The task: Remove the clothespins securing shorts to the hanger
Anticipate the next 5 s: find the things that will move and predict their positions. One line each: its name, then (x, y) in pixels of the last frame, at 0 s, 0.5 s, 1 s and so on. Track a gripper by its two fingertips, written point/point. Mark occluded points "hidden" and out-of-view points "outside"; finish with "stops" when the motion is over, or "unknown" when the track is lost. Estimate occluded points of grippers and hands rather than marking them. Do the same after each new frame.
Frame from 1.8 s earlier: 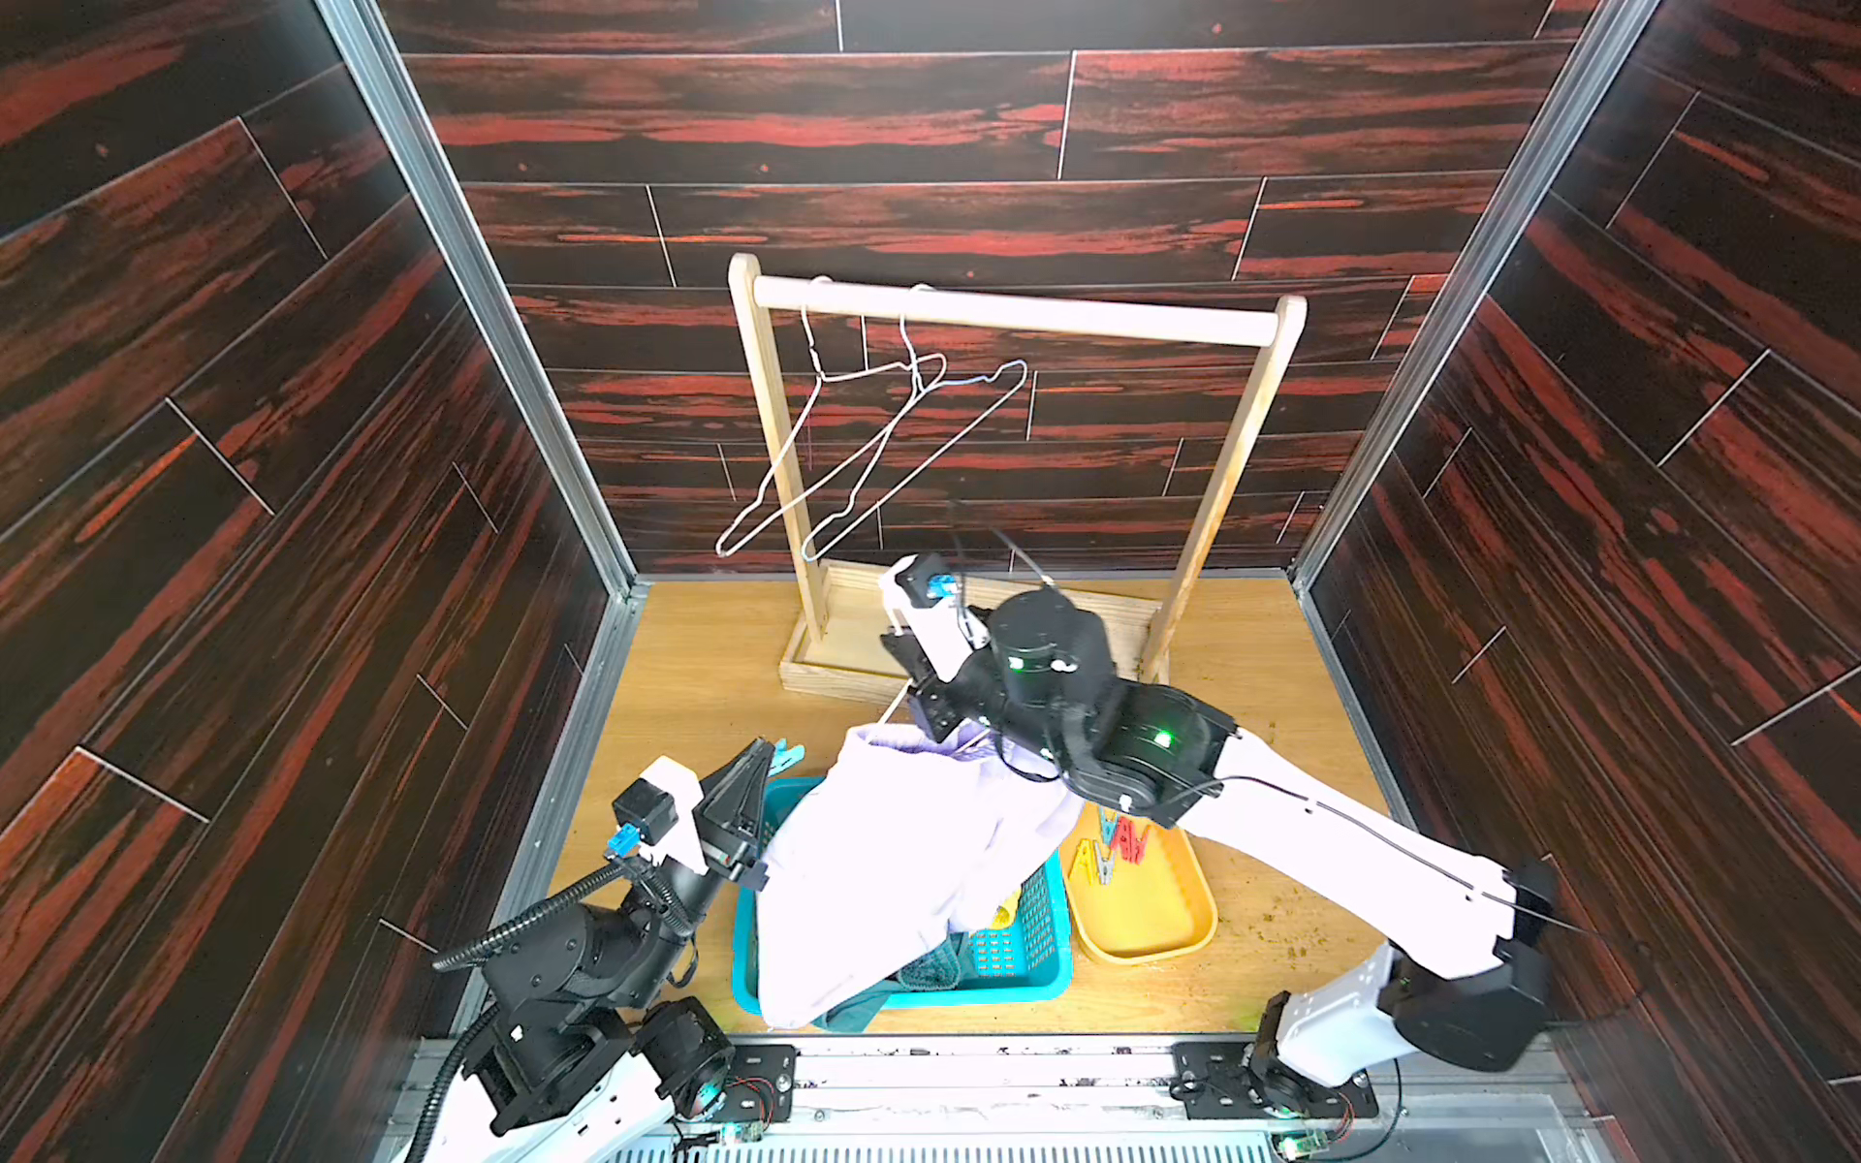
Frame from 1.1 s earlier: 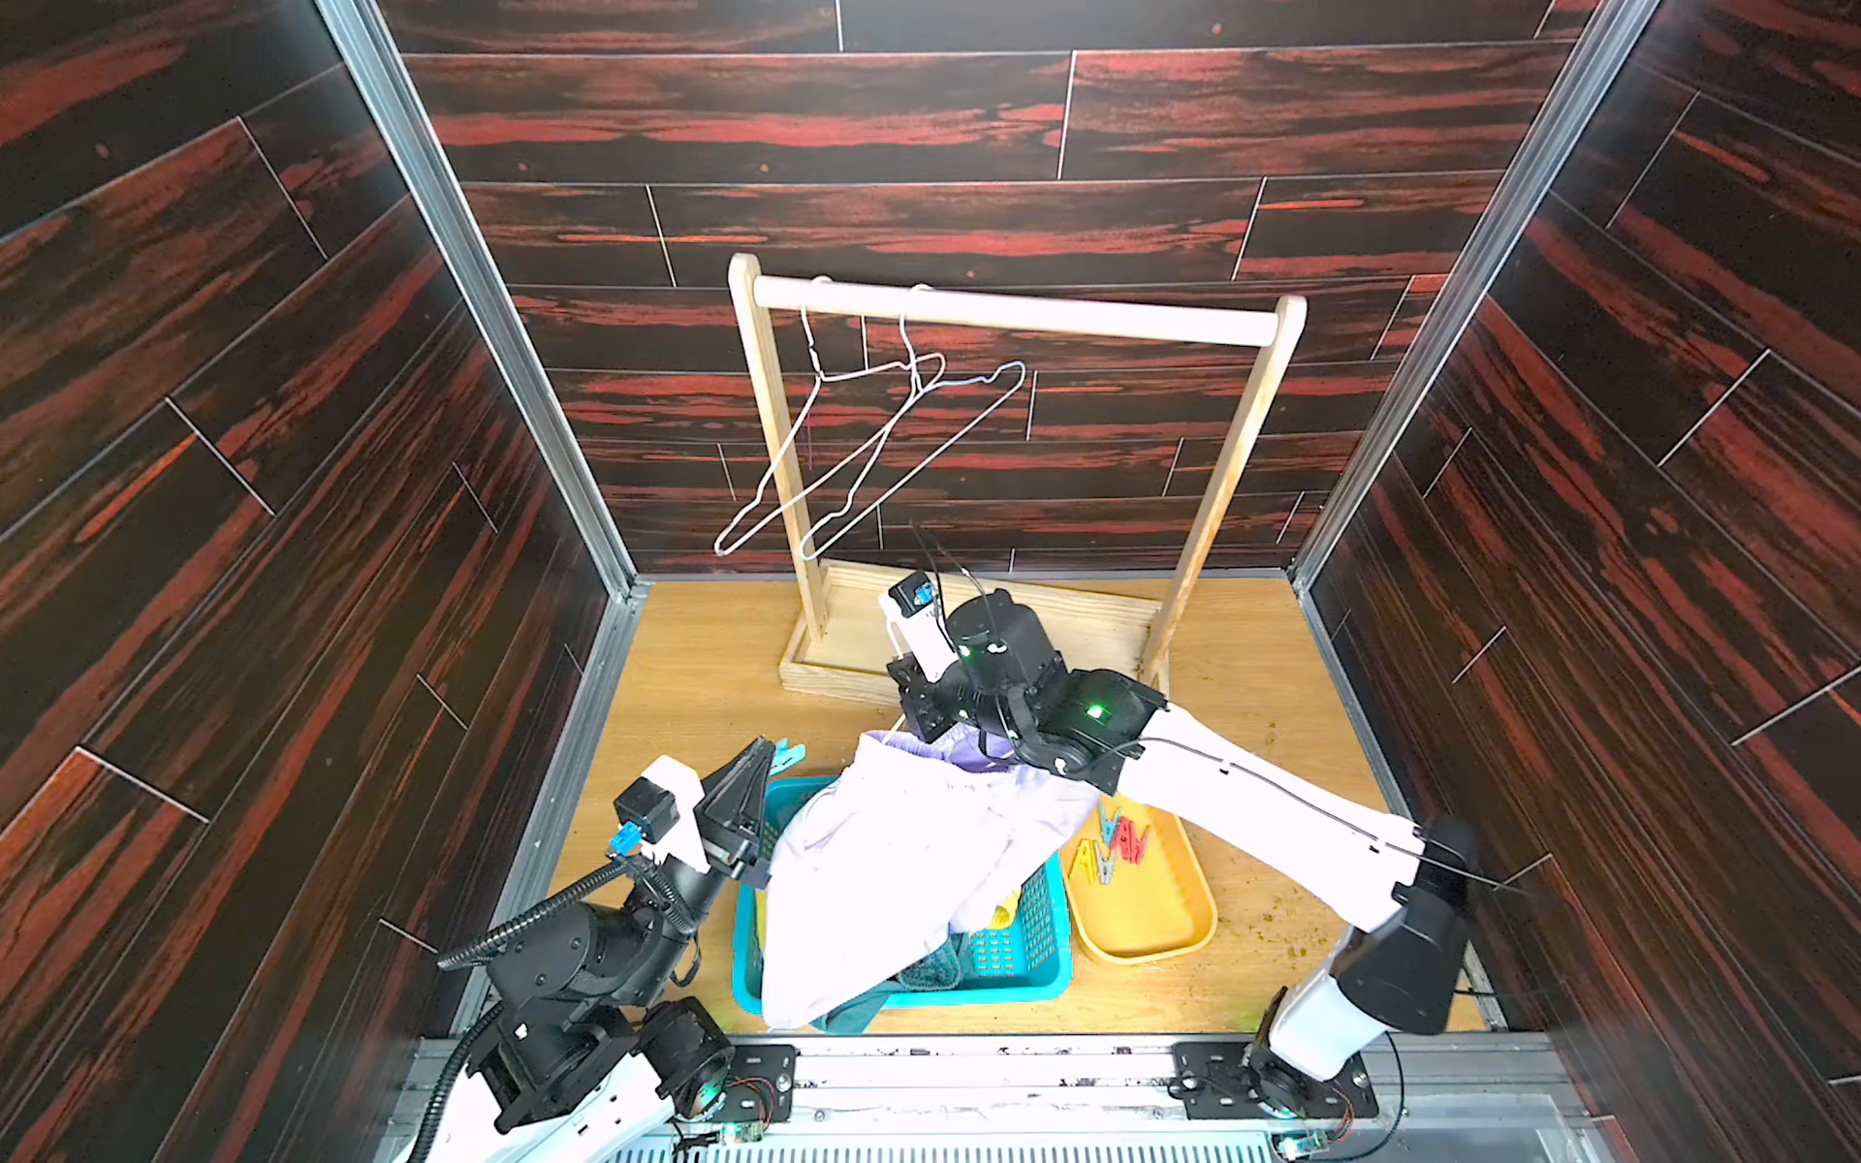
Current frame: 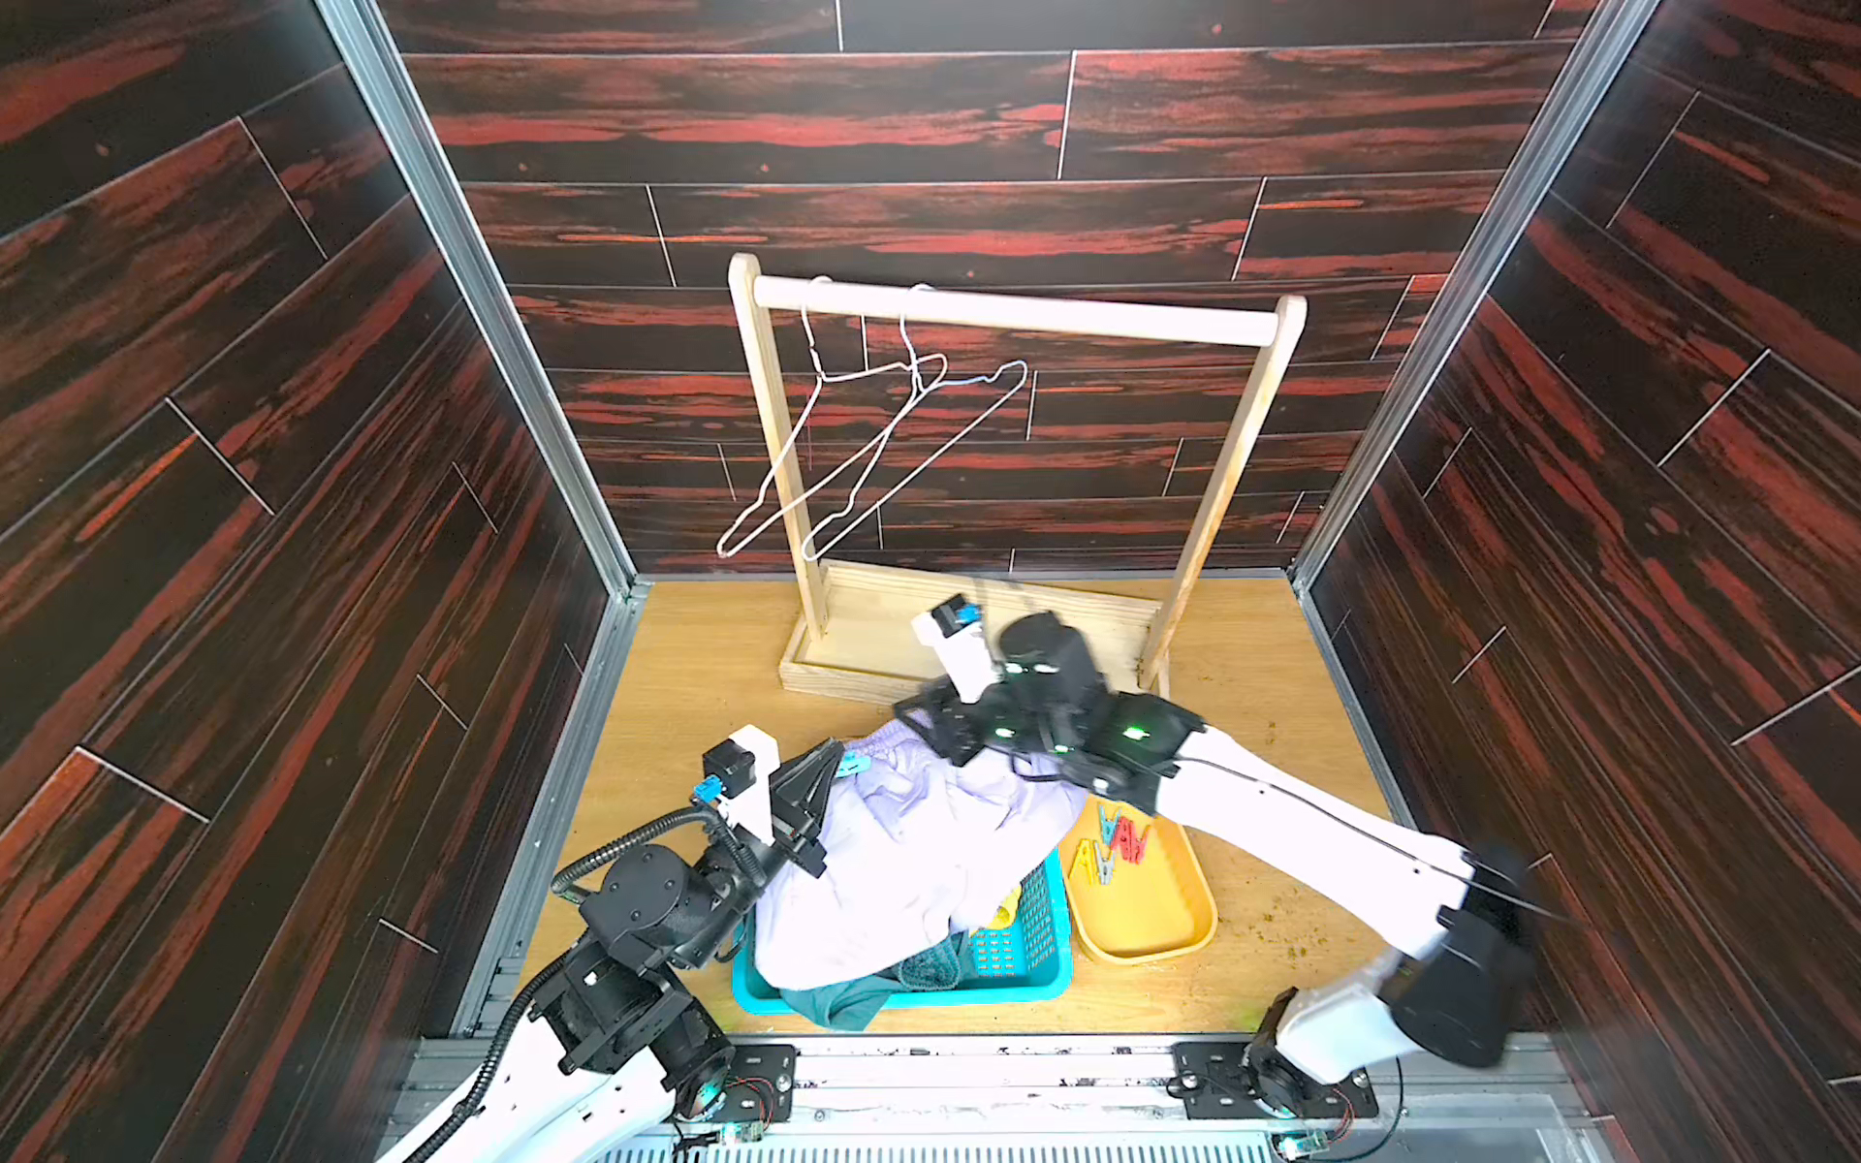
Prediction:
teal clothespin: (852, 765) (904, 788) (957, 811) (963, 816) (963, 811) (951, 807) (938, 801) (959, 774) (1044, 755) hidden hidden
robot's left gripper: (839, 744)/(843, 746) (914, 763)/(918, 766) (954, 782)/(956, 786) (966, 786)/(968, 791) (962, 786)/(964, 790) (959, 785)/(961, 790) (940, 747)/(976, 806) (906, 740)/(958, 815) (821, 726)/(895, 771) (768, 734)/(849, 723) (774, 753)/(849, 724)
robot's right gripper: (896, 708)/(921, 690) (978, 773)/(989, 729) (982, 828)/(983, 778) (967, 838)/(968, 792) (944, 839)/(947, 794) (930, 835)/(931, 804) (930, 832)/(929, 817) (941, 800)/(945, 787) (1039, 751)/(1051, 743) (1098, 804)/(1114, 802) (1097, 846)/(1120, 847)

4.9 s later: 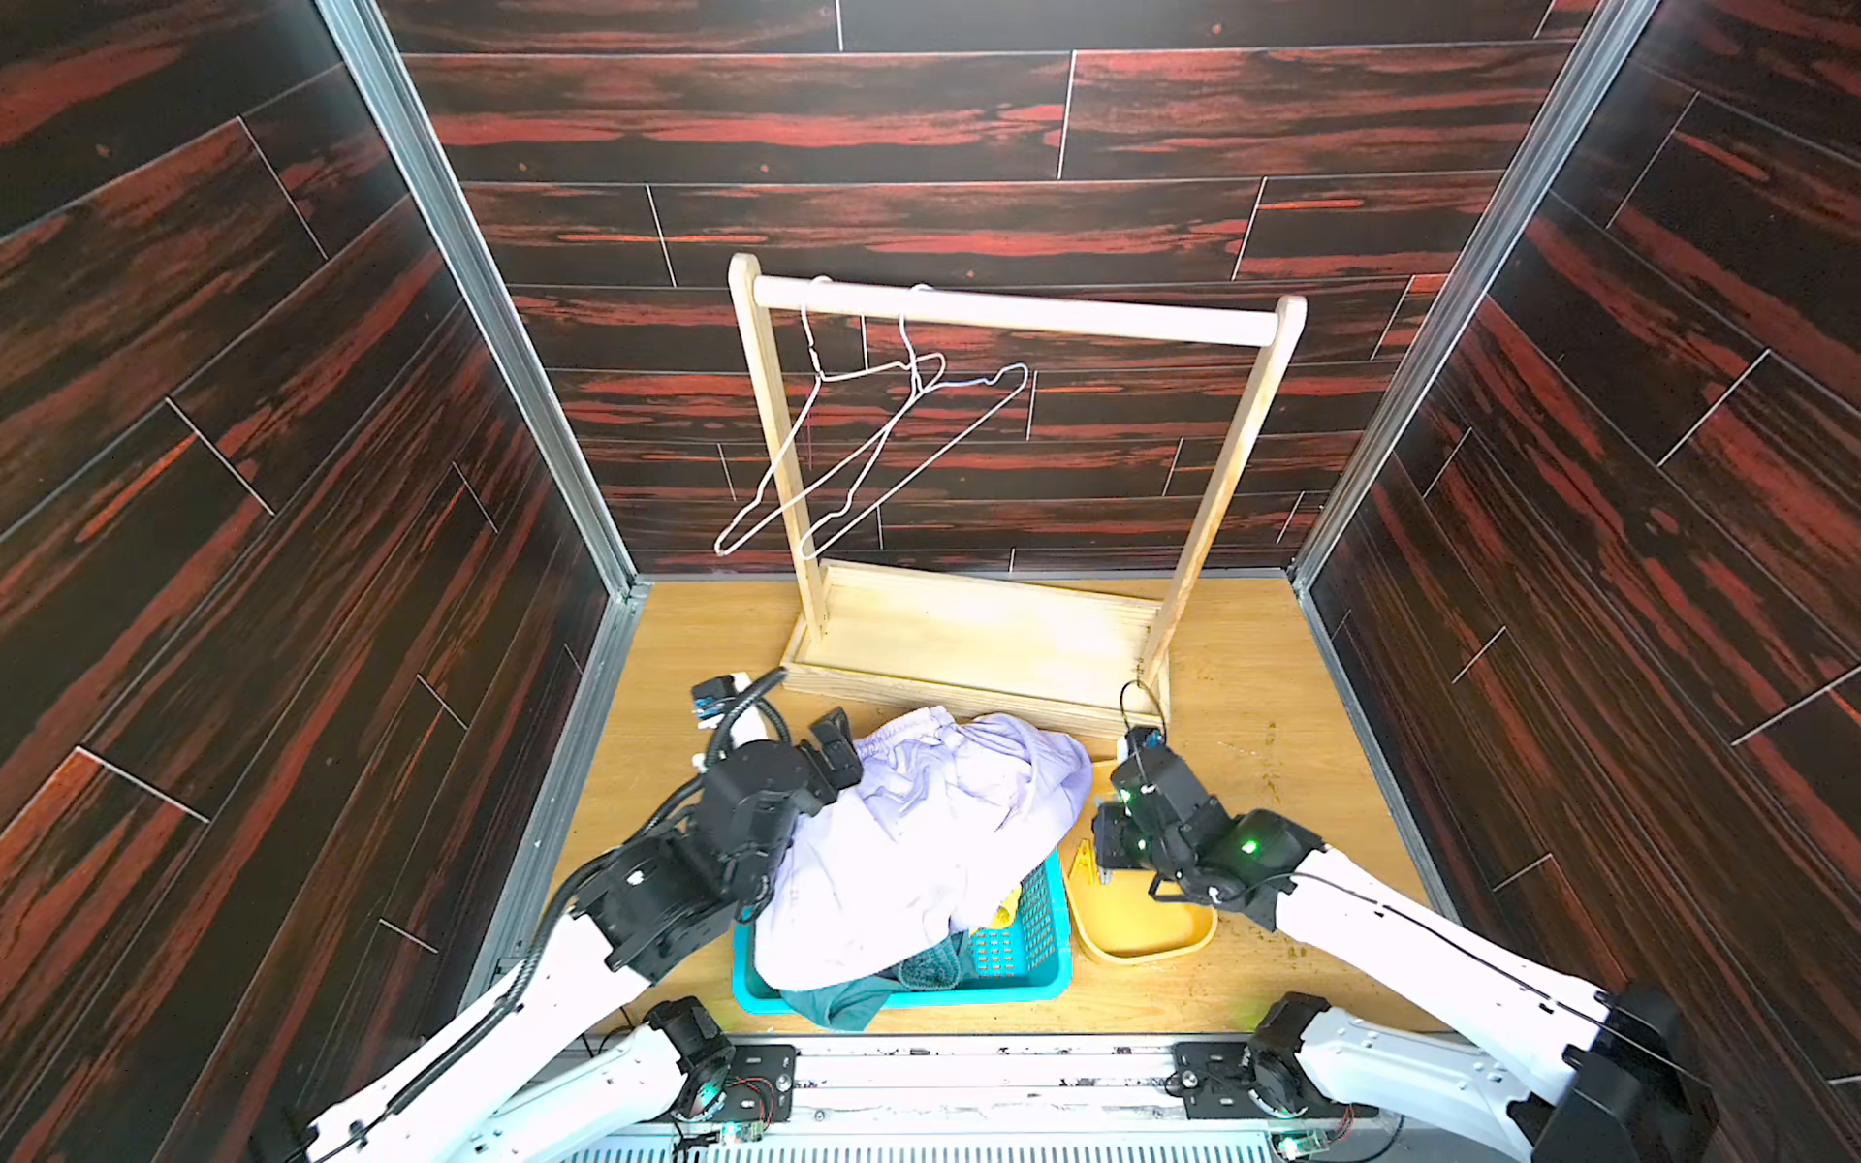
lavender shorts: (904, 840) (904, 840) (904, 841) (903, 842) (899, 838) (898, 836) (897, 833) (896, 828) (899, 812) (901, 796) (901, 793)
pale pink plastic hanger: hidden hidden hidden hidden hidden hidden hidden (864, 698) (882, 671) (899, 645) (903, 644)
robot's left gripper: (766, 744)/(843, 715) (773, 759)/(841, 722) (772, 756)/(839, 720) (778, 753)/(841, 717) (798, 758)/(859, 725) (851, 743)/(887, 723) (864, 672)/(867, 670) (849, 670)/(852, 669) (858, 636)/(862, 638) (888, 600)/(892, 603) (902, 597)/(906, 601)
robot's right gripper: (1094, 825)/(1114, 826) (1101, 854)/(1138, 858) (929, 773)/(962, 758) (909, 854)/(933, 842) (896, 852)/(916, 845) (897, 852)/(915, 845) (898, 851)/(915, 845) (892, 859)/(916, 844) (956, 800)/(994, 764) (995, 662)/(1072, 631) (995, 628)/(1070, 607)

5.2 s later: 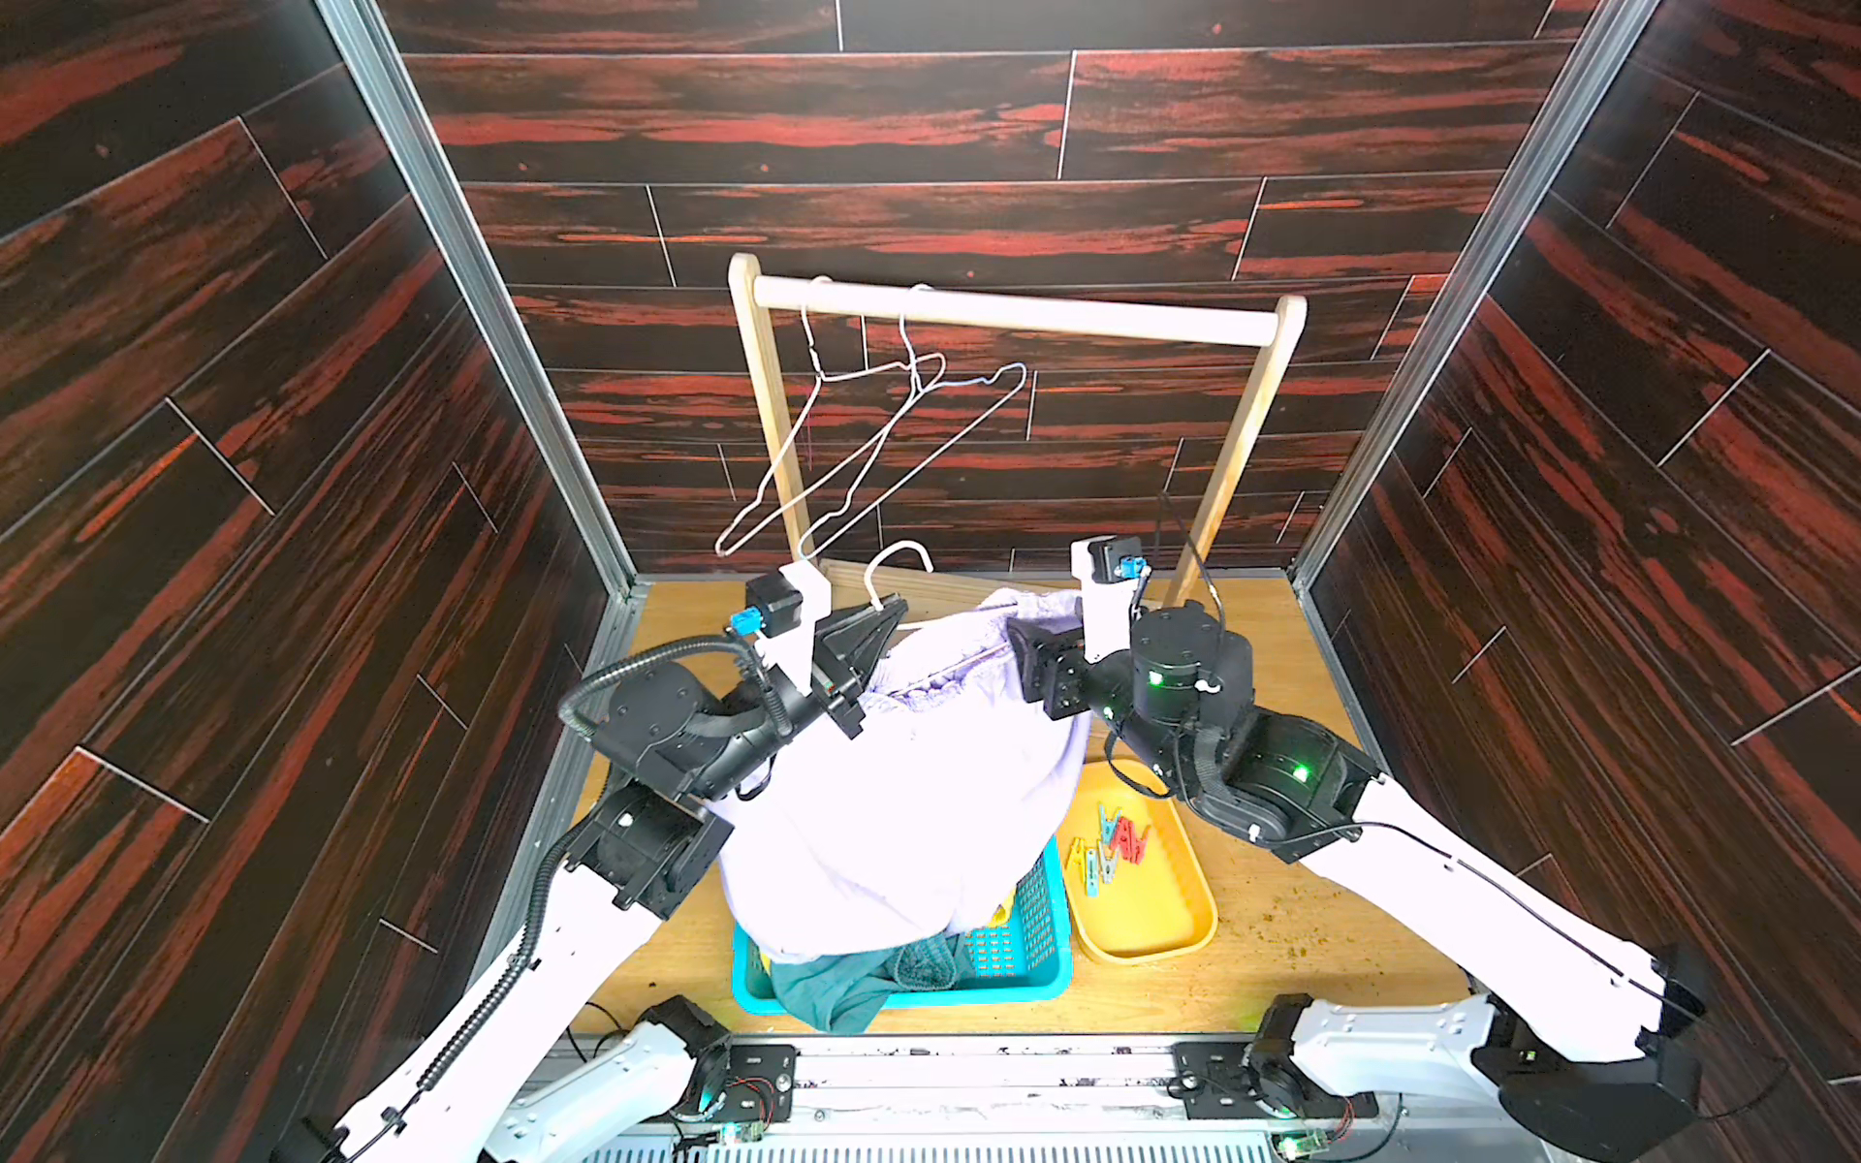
pale pink plastic hanger: (904, 645) (923, 673) (933, 692) (926, 699) (923, 712) (932, 732) stops
robot's left gripper: (900, 599)/(904, 603) (922, 632)/(925, 637) (915, 665)/(918, 670) (907, 666)/(911, 670) (915, 668)/(918, 673) (937, 698)/(940, 703) (940, 702)/(943, 707) (942, 703)/(944, 708) (943, 703)/(945, 708) (939, 697)/(942, 701) (888, 676)/(937, 744)
robot's right gripper: (1010, 622)/(1076, 605) (1084, 601)/(1088, 600) (1098, 632)/(1105, 632) (1084, 656)/(1103, 657) (1119, 659)/(1140, 653) (1094, 666)/(1104, 625) (1041, 717)/(1037, 668) (995, 741)/(988, 698) (991, 740)/(988, 711) (982, 745)/(981, 740) (978, 756)/(977, 752)

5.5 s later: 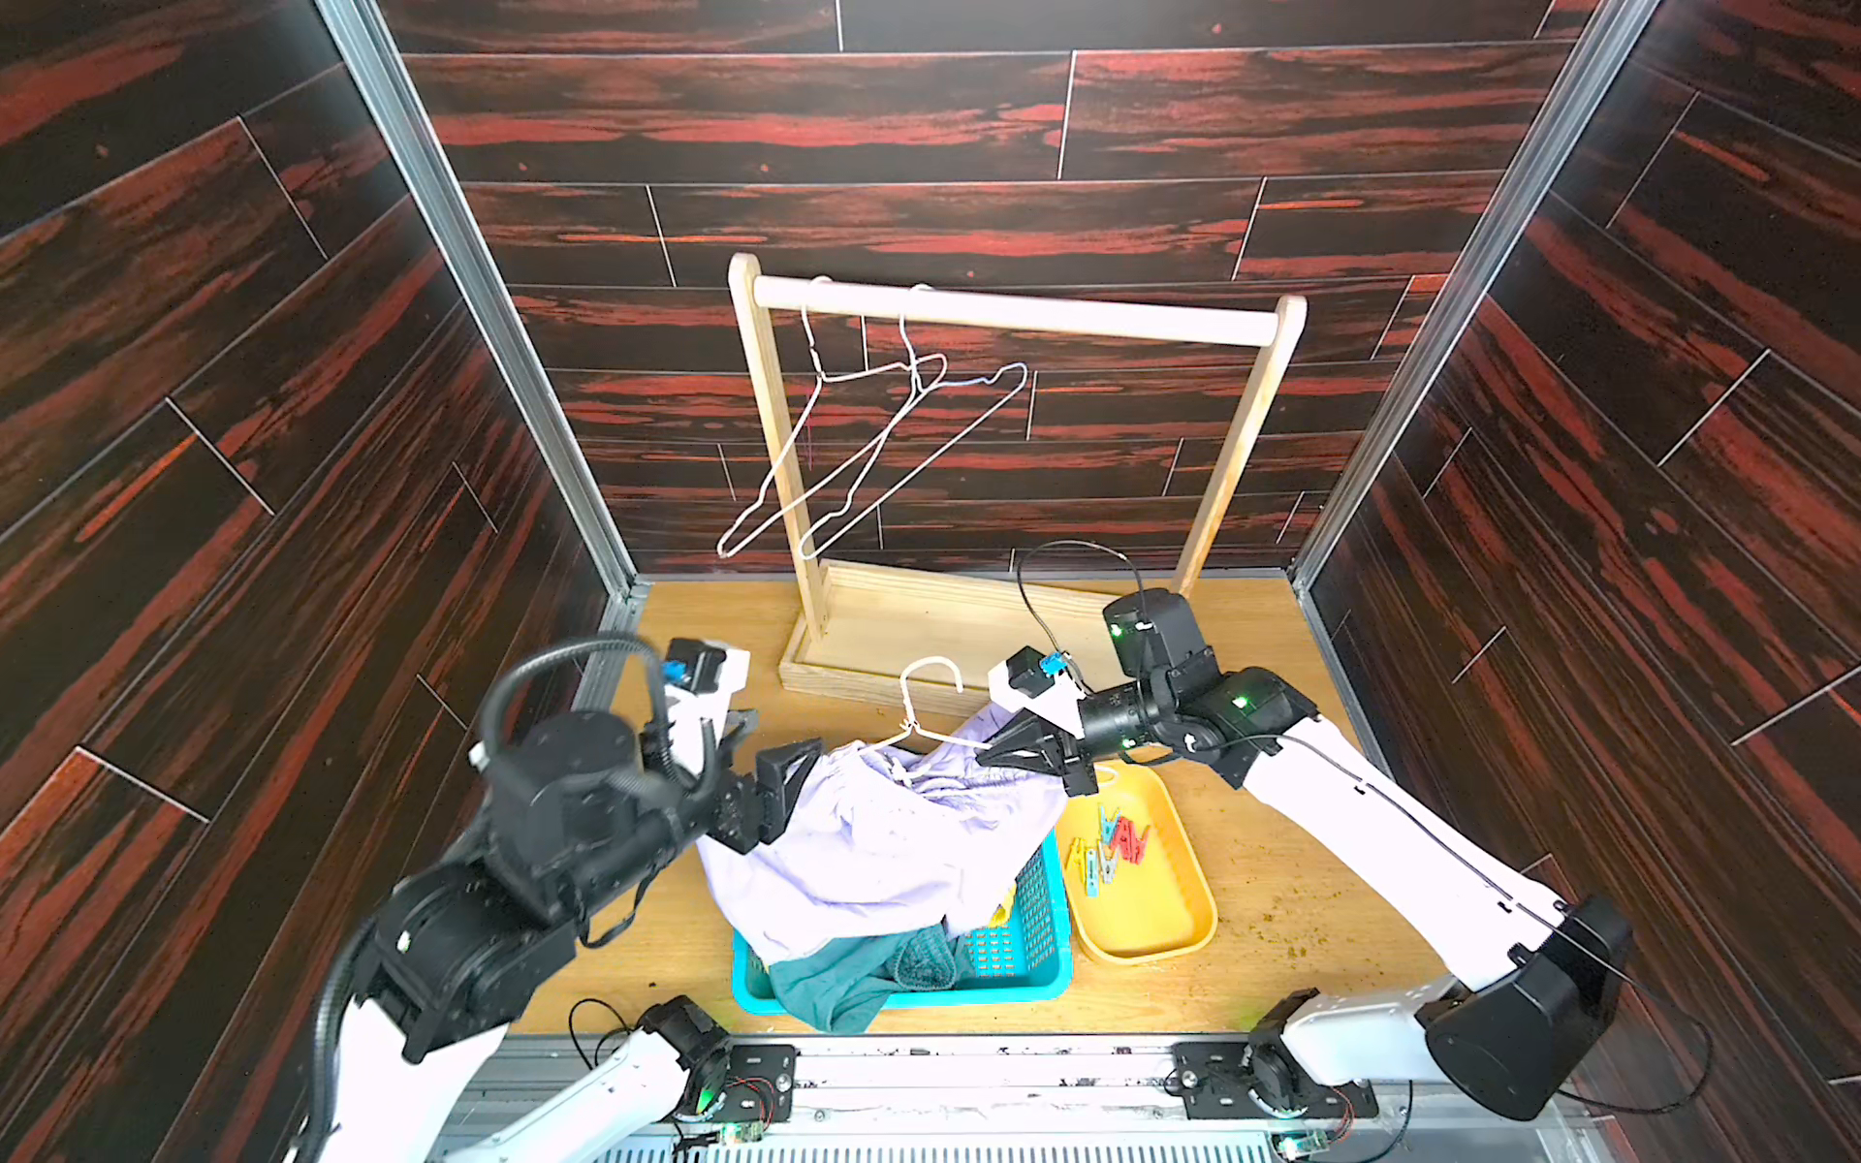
pale pink plastic hanger: (925, 753) (918, 748) (914, 745) (908, 754) (907, 765) (907, 765) (968, 759) (1093, 692) (1053, 745) (1013, 816) (1055, 820)
robot's left gripper: (765, 717)/(825, 744) (758, 770)/(815, 761) (798, 749)/(860, 737) (807, 763)/(862, 756) (806, 760)/(838, 755) (827, 762)/(829, 762) (798, 765)/(800, 765) (778, 763)/(779, 763) (784, 745)/(785, 745) (844, 713)/(846, 714) (900, 756)/(901, 756)
robot's right gripper: (978, 759)/(978, 755) (973, 755)/(973, 751) (971, 754)/(971, 750) (966, 758)/(966, 754) (966, 769)/(966, 764) (967, 769)/(967, 765) (1022, 772)/(1023, 767) (1133, 709)/(1137, 705) (1112, 704)/(1115, 701) (1002, 853)/(1005, 851) (1051, 850)/(1054, 848)

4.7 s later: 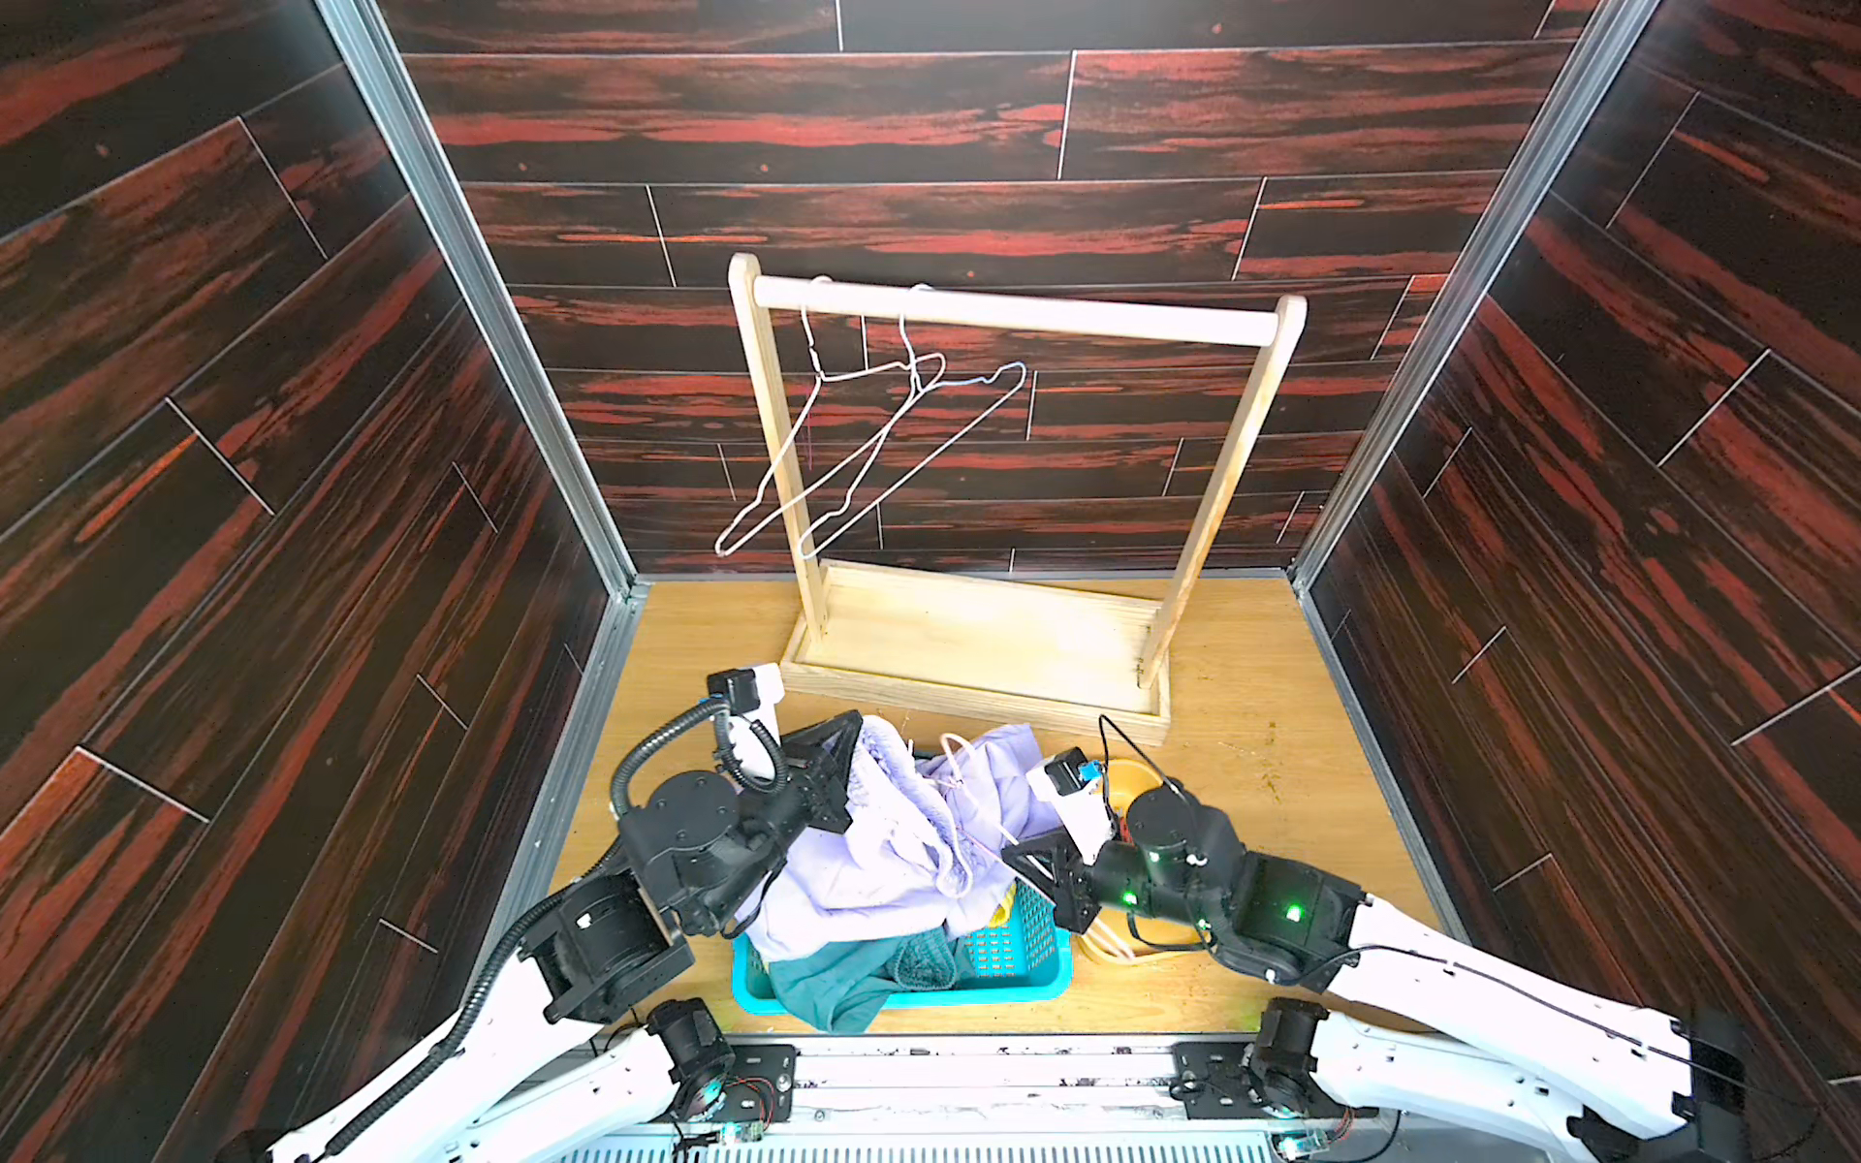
pale pink plastic hanger: (1000, 849) (1082, 805) (1157, 797) (1111, 749) (1085, 693) (1058, 657) (1044, 674) (1045, 720) (1049, 762) (1044, 776) (1021, 754)
robot's left gripper: (859, 716)/(860, 716) (922, 775)/(923, 775) (965, 853)/(966, 853) (958, 859)/(962, 859) (892, 819)/(962, 841) (882, 702)/(962, 766) (917, 707)/(976, 803) (932, 725)/(974, 834) (973, 758)/(995, 850) (986, 804)/(987, 808) (960, 791)/(962, 795)
robot's right gripper: (1002, 856)/(1005, 854) (1110, 829)/(1112, 827) (1166, 806)/(1169, 805) (1117, 761)/(1121, 760) (1124, 712)/(1127, 710) (1099, 660)/(1102, 657) (1118, 692)/(1118, 687) (1117, 731)/(1116, 726) (1127, 766)/(1126, 761) (1133, 777)/(1132, 772) (1134, 722)/(1172, 629)

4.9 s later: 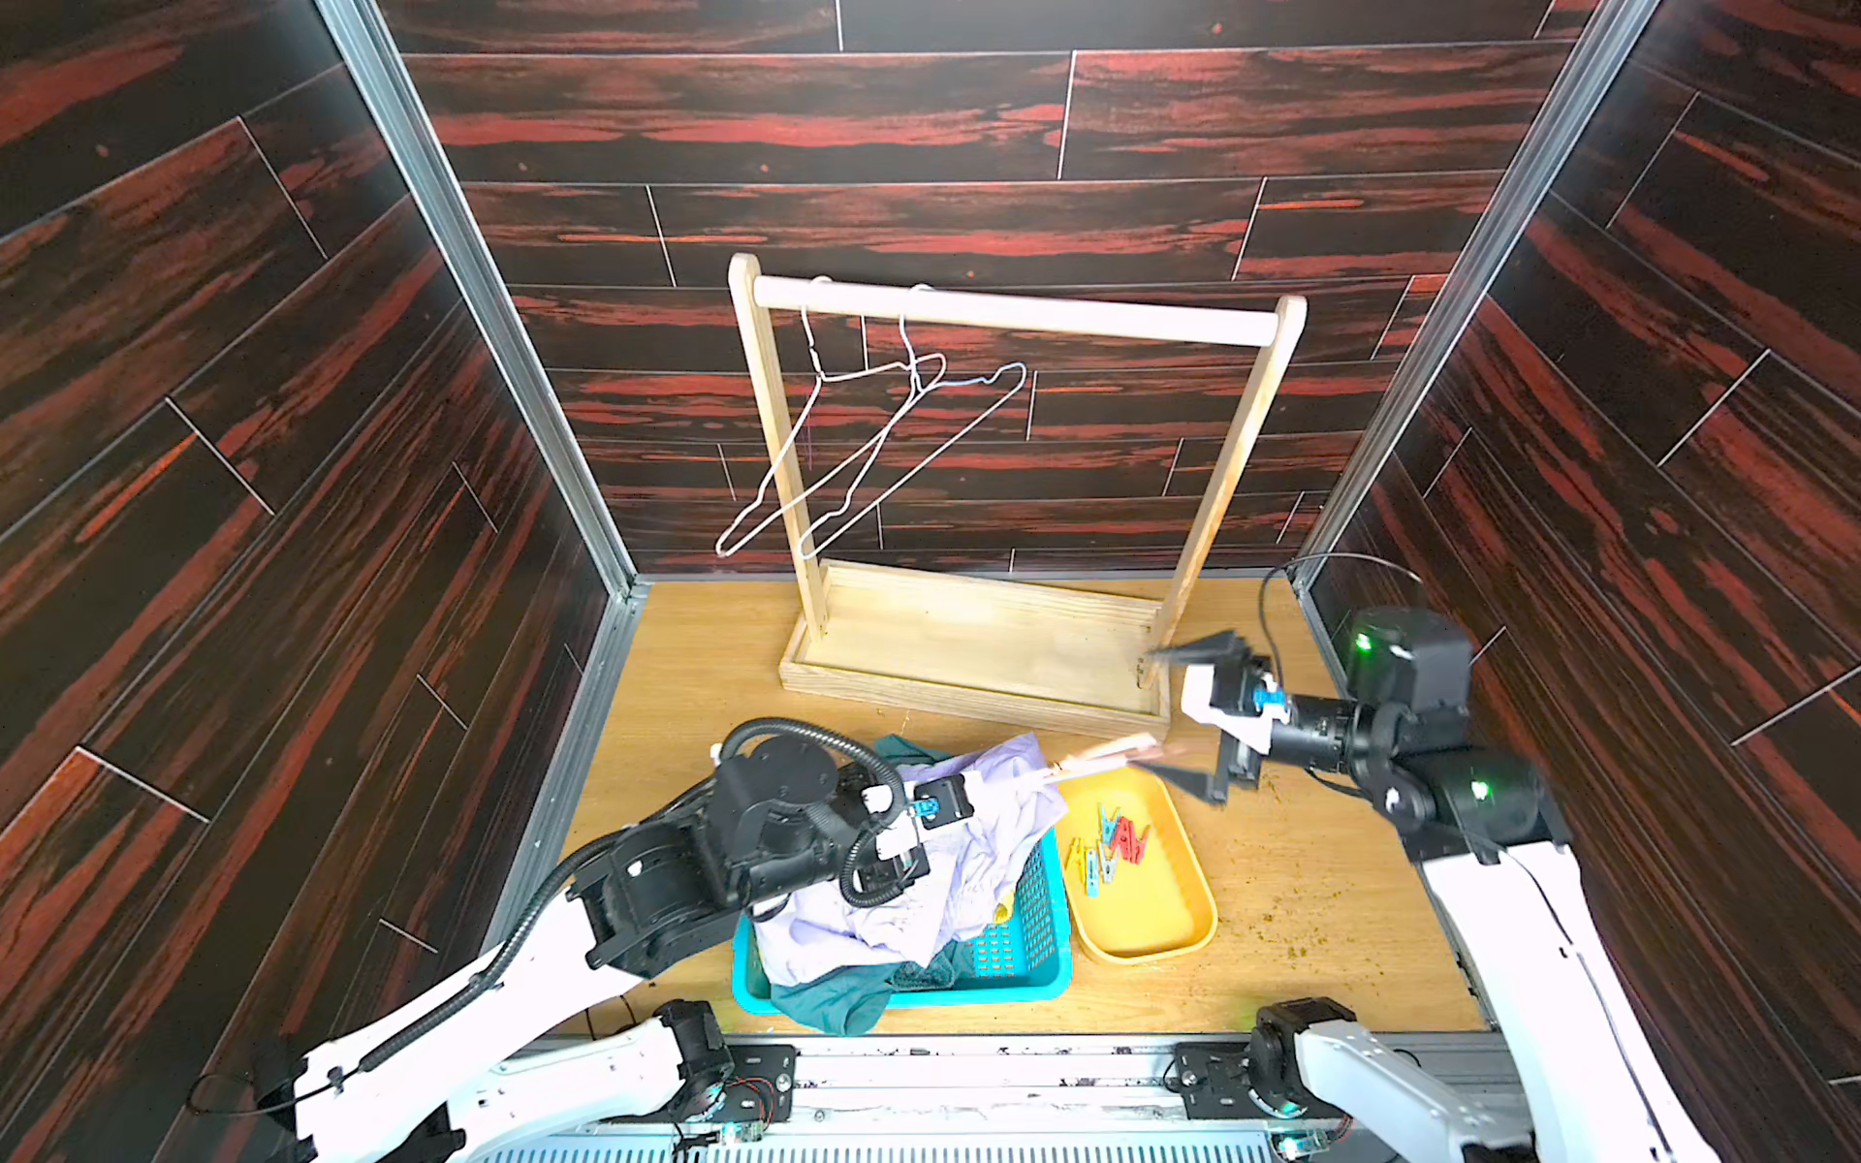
pale pink plastic hanger: (1027, 773) (983, 625) (985, 502) (984, 445) (1003, 416) (1016, 445) (1027, 464) stops
robot's left gripper: (966, 797)/(968, 801) (922, 692)/(925, 695) (935, 585)/(939, 586) (947, 518)/(951, 519) (990, 451)/(993, 452) (1004, 467)/(1007, 468) (993, 461)/(1049, 477) (941, 499)/(1024, 523) (854, 522)/(947, 564) (747, 643)/(843, 655) (641, 752)/(720, 726)
robot's right gripper: (1130, 757)/(1149, 655) (1213, 584)/(1305, 563) (1212, 623)/(1294, 618) (1208, 647)/(1285, 646) (1215, 656)/(1292, 655) (1214, 660)/(1291, 659) (1209, 666)/(1285, 665) (1219, 669)/(1298, 667) (1229, 667)/(1314, 665) (1192, 705)/(1276, 700) (1185, 743)/(1263, 745)

